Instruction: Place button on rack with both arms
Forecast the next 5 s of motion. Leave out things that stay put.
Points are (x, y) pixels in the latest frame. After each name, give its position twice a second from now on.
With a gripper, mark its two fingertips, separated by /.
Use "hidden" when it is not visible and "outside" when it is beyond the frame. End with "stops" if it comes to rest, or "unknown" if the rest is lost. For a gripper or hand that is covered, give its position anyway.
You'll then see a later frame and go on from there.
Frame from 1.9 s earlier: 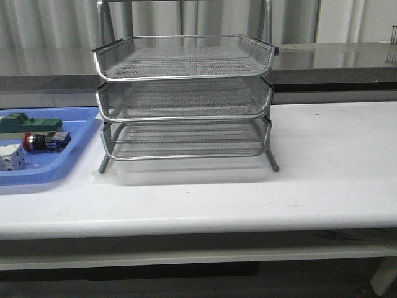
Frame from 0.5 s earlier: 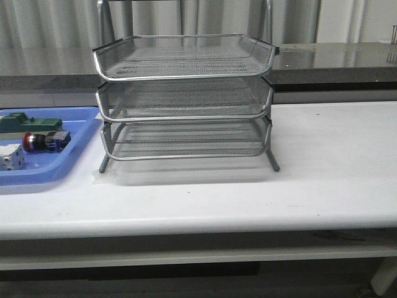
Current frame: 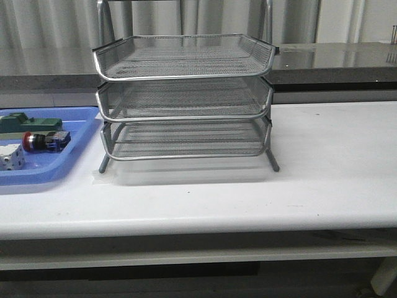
robot's right gripper: outside outside outside (373, 64)/outside (307, 81)/(323, 109) (274, 106)/(286, 133) (248, 100)/(259, 125) (242, 100)/(253, 124) (246, 108)/(249, 116) (244, 111)/(247, 119) (245, 124)/(248, 133)

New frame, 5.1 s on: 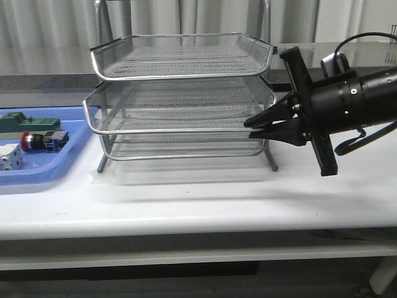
silver mesh rack tray: (182, 106) (181, 117) stops
robot's right gripper: (246, 127)/(249, 136) (256, 149)/(260, 159) (256, 151)/(265, 170) (258, 115)/(274, 148) (289, 113)/(314, 142) (390, 87)/outside outside outside outside stops

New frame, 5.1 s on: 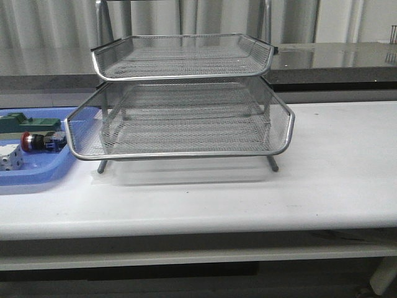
robot's left gripper: outside outside outside outside outside outside/(21, 77) (32, 97)/(49, 112) (41, 123)/(55, 138) (46, 134)/(59, 150) (47, 143)/(60, 159) (50, 151)/(60, 163)

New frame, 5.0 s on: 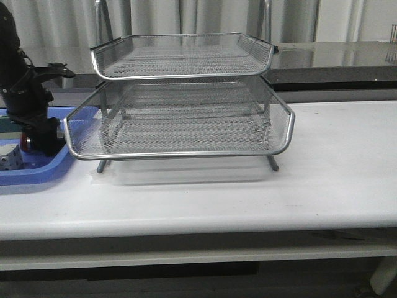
red push button switch: (44, 142) (41, 137) (36, 45) hidden hidden (151, 12) (176, 86) (174, 109) (173, 122) stops
robot's left gripper: (50, 151)/(60, 163) (48, 151)/(54, 158) (39, 55)/(49, 63) outside outside (167, 25)/(175, 33) (193, 99)/(201, 109) (187, 117)/(195, 130) (186, 112)/(196, 129) (180, 51)/(197, 63) outside

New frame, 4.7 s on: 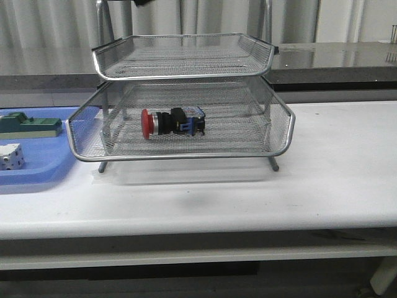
robot's left gripper: (142, 4)/(162, 12) outside outside outside outside outside stops
robot's right gripper: outside outside outside outside outside outside outside outside outside (305, 152)/(305, 152) (242, 200)/(242, 200)

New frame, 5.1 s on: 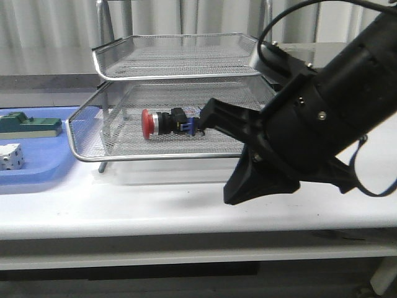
red push button switch: (173, 122) (176, 116) (177, 104) (178, 101) stops
silver mesh rack tray: (181, 119) (182, 114) (184, 104) (184, 102) stops
robot's right gripper: (230, 196)/(230, 196) (196, 183)/(196, 183) (185, 154)/(185, 154) (190, 141)/(190, 141) (185, 145)/(185, 145) (193, 117)/(193, 117) (311, 75)/(311, 75) outside outside outside outside

